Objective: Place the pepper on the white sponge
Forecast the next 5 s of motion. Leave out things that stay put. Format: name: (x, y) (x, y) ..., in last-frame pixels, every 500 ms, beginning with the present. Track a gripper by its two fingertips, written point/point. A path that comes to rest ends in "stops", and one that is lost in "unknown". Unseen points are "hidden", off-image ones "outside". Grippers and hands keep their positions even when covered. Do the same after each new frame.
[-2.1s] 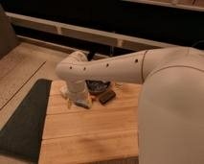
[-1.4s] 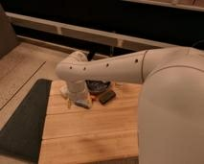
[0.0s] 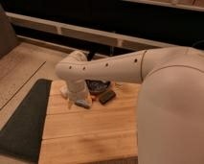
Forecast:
robot's right gripper: (72, 109)/(91, 106) (74, 109)/(93, 102) (78, 108)/(94, 98) (89, 99)/(102, 89) (85, 92)/(91, 80) (84, 91)/(89, 79) (82, 93)/(86, 82) (81, 98)/(85, 88) (80, 99)/(82, 90) (81, 102)/(83, 93) (80, 103)/(83, 95)

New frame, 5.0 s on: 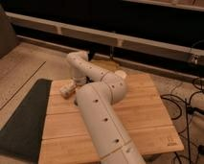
robot's right gripper: (80, 103)/(83, 95) (82, 102)/(84, 94) (82, 102)/(85, 94) (86, 97)/(86, 88) (84, 96)/(83, 87) (85, 94)/(83, 85) (84, 94)/(82, 84) (82, 98)/(81, 88) (87, 97)/(85, 86) (90, 98)/(88, 87) (90, 98)/(87, 88)

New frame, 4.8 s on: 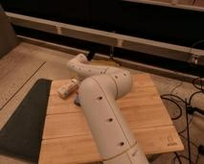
robot's right gripper: (90, 99)/(88, 88) (88, 98)/(86, 89) (85, 97)/(85, 95) (87, 91)/(86, 90) (76, 87)/(76, 87) (74, 96)/(74, 95) (75, 99)/(75, 98) (78, 98)/(78, 97) (78, 97)/(78, 97) (77, 100)/(77, 99) (85, 103)/(85, 102)

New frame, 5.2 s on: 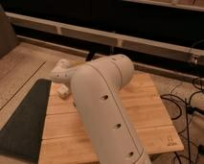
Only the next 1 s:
robot's right gripper: (87, 100)/(87, 99) (84, 102)/(84, 101) (84, 106)/(83, 99)

